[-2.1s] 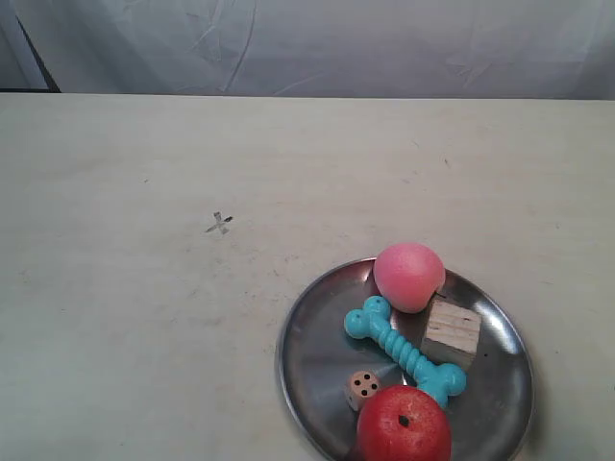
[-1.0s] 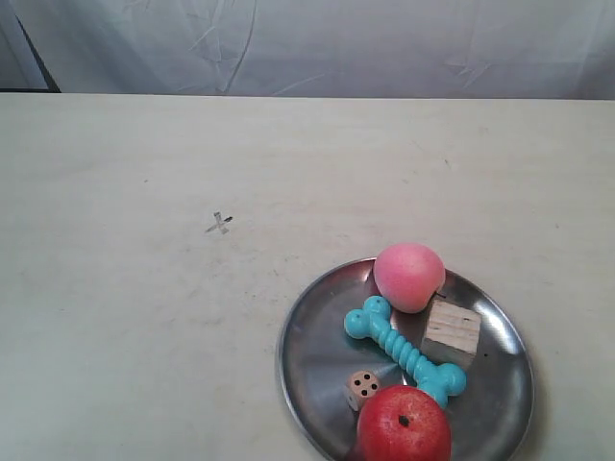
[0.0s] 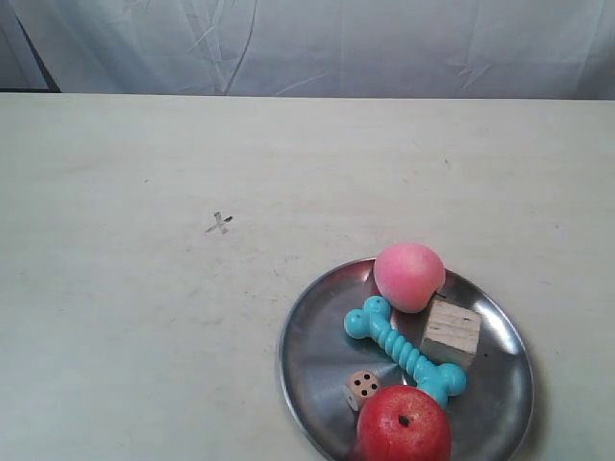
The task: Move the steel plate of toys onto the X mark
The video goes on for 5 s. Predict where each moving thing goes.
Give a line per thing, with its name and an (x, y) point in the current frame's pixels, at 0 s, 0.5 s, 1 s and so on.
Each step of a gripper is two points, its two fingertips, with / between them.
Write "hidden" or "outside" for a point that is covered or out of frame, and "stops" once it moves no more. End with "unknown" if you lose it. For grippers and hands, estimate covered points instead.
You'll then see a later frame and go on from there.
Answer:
steel plate of toys: (406, 368) (406, 368) (406, 368) (406, 368) (406, 368) (406, 368) (406, 368) (407, 376) (409, 389) stops
robot's left gripper: outside outside outside outside (230, 242)/(230, 242) (266, 300)/(266, 300) (245, 321)/(265, 312) (280, 339)/(300, 331) (286, 347)/(307, 340) (286, 351)/(306, 344) (296, 365)/(317, 360)
robot's right gripper: outside outside outside outside (556, 306)/(556, 306) (554, 354)/(557, 355) (532, 362)/(572, 377) (524, 364)/(563, 382) (522, 364)/(561, 382) (522, 373)/(562, 391) (518, 379)/(558, 397)

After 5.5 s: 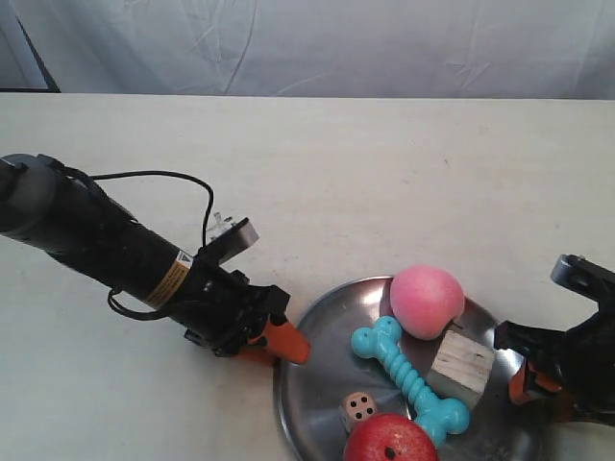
steel plate of toys: (409, 392) (401, 387) (393, 381) (373, 343) (318, 255) (262, 225) (213, 223) (208, 232) stops
robot's left gripper: (294, 364)/(316, 359) (296, 359)/(307, 357) (295, 353)/(301, 352) (299, 312)/(300, 311) (237, 215)/(239, 214) (173, 177)/(174, 176) (143, 187)/(147, 186) (122, 193)/(141, 190) (136, 151)/(138, 150) outside outside
robot's right gripper: (505, 400)/(544, 418) (499, 400)/(537, 416) (502, 401)/(510, 404) (491, 360)/(497, 362) (435, 261)/(438, 263) (333, 223)/(335, 224) (303, 242)/(305, 243) (280, 242)/(306, 251) (338, 210)/(349, 211) (414, 50)/(414, 50) (609, 91)/(609, 91)

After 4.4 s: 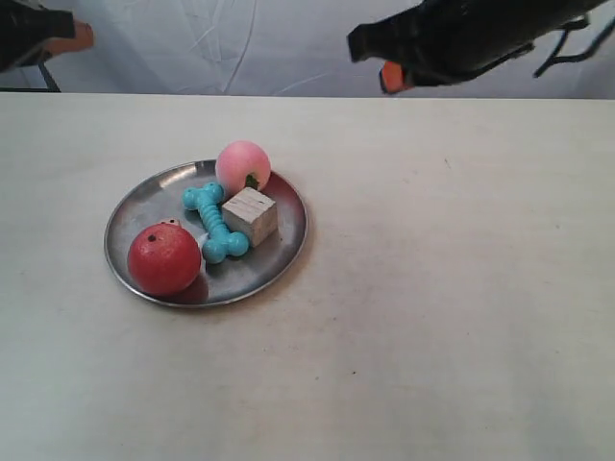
robot's left gripper: (92, 36)/(92, 36) outside outside outside outside outside outside outside outside outside outside
robot's right gripper: (386, 88)/(387, 88) (575, 60)/(575, 60) outside outside outside outside stops

